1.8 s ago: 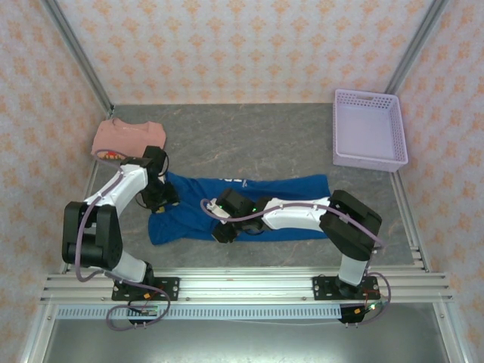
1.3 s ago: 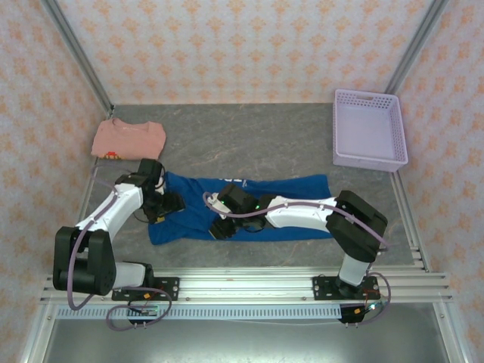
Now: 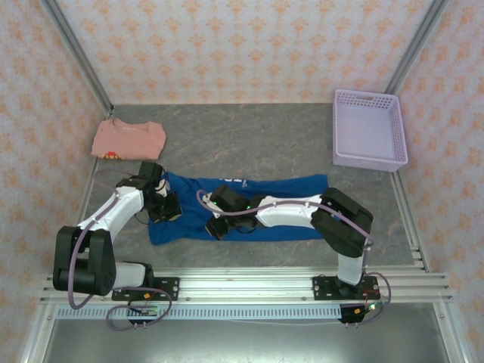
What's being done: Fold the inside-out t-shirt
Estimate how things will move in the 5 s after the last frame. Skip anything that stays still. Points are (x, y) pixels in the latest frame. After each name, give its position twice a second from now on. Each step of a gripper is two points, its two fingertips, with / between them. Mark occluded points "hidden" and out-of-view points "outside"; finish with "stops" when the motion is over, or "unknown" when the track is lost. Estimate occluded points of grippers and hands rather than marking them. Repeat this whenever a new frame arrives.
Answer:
robot's left gripper: (179, 215)/(179, 215) (185, 214)/(185, 214) (186, 214)/(186, 214) (173, 221)/(184, 215) (164, 195)/(179, 187) (173, 179)/(181, 175) (176, 172)/(182, 169) (178, 175)/(180, 174) (166, 169)/(166, 169) (165, 172)/(167, 171) (151, 170)/(163, 160)
robot's right gripper: (210, 228)/(210, 228) (219, 218)/(219, 218) (223, 219)/(223, 219) (226, 223)/(231, 219) (214, 214)/(221, 209) (234, 188)/(242, 186) (271, 182)/(280, 183) (308, 179)/(316, 182) (316, 178)/(321, 180) (316, 175)/(323, 177) (298, 167)/(308, 171)

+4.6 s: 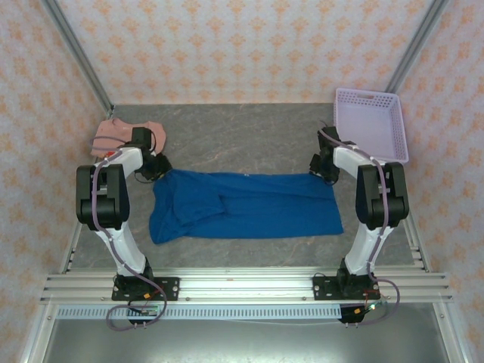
blue t-shirt: (243, 205) (243, 205) (243, 205) (242, 205) (242, 205) (242, 205) (243, 205) (246, 205) (250, 205) (243, 203) (205, 198)
robot's left gripper: (163, 173)/(168, 170) (155, 172)/(168, 162) (180, 192)/(193, 185) (173, 193)/(187, 186) (144, 198)/(166, 183) (150, 207)/(172, 194) (156, 205)/(178, 194) (175, 204)/(189, 198) (190, 201)/(192, 200) (182, 191)/(182, 191) (137, 182)/(137, 182)
robot's right gripper: (316, 173)/(323, 176) (288, 169)/(298, 172) (282, 177)/(289, 179) (290, 171)/(299, 174) (263, 177)/(277, 178) (251, 183)/(264, 183) (251, 186)/(263, 187) (250, 185)/(263, 187) (250, 185)/(262, 187) (259, 180)/(272, 181) (275, 172)/(288, 174)

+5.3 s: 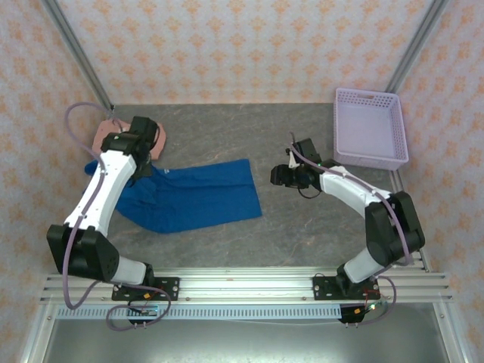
blue t-shirt: (180, 195) (201, 195) (210, 195) (213, 195) (215, 196) (217, 196) (218, 195) stops
robot's left gripper: (128, 173)/(128, 173) (175, 165)/(175, 165) (196, 170)/(196, 170) (214, 177)/(214, 177) (241, 181)/(252, 183) (247, 174)/(261, 175) (191, 188)/(210, 181) (208, 188)/(225, 182) (253, 197)/(270, 198) (219, 182)/(238, 183) (200, 203)/(220, 203)
robot's right gripper: (274, 178)/(287, 180) (257, 190)/(268, 192) (256, 193)/(266, 196) (261, 189)/(272, 191) (281, 192)/(293, 195) (285, 185)/(299, 188) (239, 169)/(254, 171) (237, 166)/(246, 167) (256, 159)/(265, 161) (258, 191)/(272, 195) (259, 206)/(261, 207)

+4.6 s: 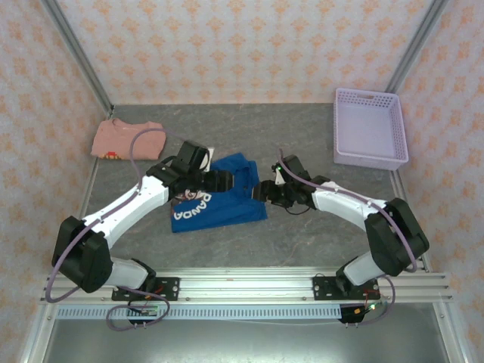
blue t-shirt: (219, 194) (222, 195) (223, 195) (223, 195) (225, 195) (229, 195) (231, 194) (239, 198) (242, 202) stops
robot's left gripper: (211, 183)/(231, 182) (199, 205)/(219, 204) (201, 211)/(221, 212) (201, 211)/(221, 212) (203, 217)/(223, 219) (224, 217)/(242, 222) (195, 184)/(215, 181) (199, 203)/(218, 200) (206, 190)/(226, 188) (206, 166)/(226, 164) (213, 167)/(231, 166)
robot's right gripper: (256, 195)/(269, 198) (261, 205)/(262, 206) (256, 181)/(269, 182) (249, 168)/(254, 169) (256, 163)/(258, 163) (261, 160)/(270, 161) (261, 191)/(274, 193) (262, 184)/(274, 187) (269, 162)/(285, 163) (273, 168)/(292, 173) (272, 172)/(287, 177)

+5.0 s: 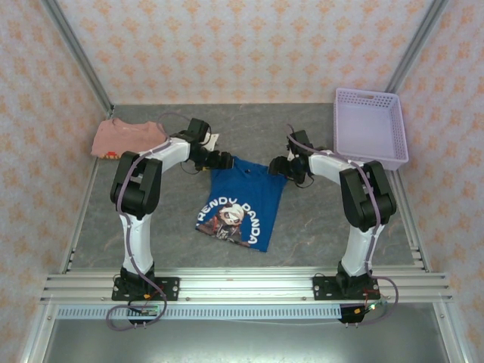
blue t-shirt: (243, 203) (242, 203) (242, 203) (244, 183) (239, 158) (236, 162) (237, 187) (235, 178) (234, 178) (231, 171) (188, 145)
robot's left gripper: (213, 167)/(231, 166) (218, 168)/(230, 168) (224, 170)/(227, 170) (225, 160)/(225, 160) (212, 105)/(213, 105) (217, 199)/(218, 199) (209, 181)/(210, 181) (197, 173)/(209, 171) (196, 181)/(217, 175) (219, 174)/(223, 173) (174, 132)/(176, 132)
robot's right gripper: (272, 172)/(287, 177) (267, 173)/(277, 177) (269, 175)/(273, 177) (266, 157)/(266, 157) (263, 110)/(264, 110) (259, 186)/(260, 186) (259, 170)/(259, 170) (259, 161)/(267, 161) (267, 161)/(281, 163) (268, 171)/(281, 173) (268, 166)/(281, 167)

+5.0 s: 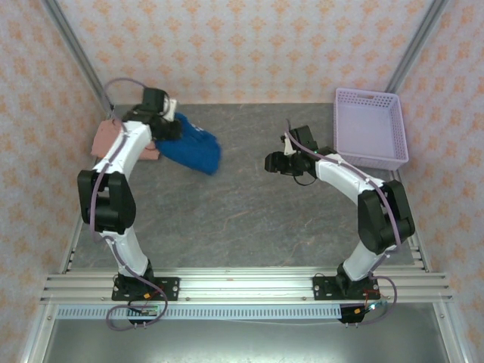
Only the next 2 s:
blue t-shirt: (188, 145) (134, 129) (123, 137) stops
robot's left gripper: (175, 133)/(177, 133) (122, 113)/(124, 114) (72, 116)/(98, 120) (110, 164)/(140, 153) (135, 179)/(161, 172)
robot's right gripper: (268, 165)/(281, 167) (265, 169)/(278, 171) (272, 170)/(286, 172) (323, 160)/(353, 166) (335, 171)/(362, 180)

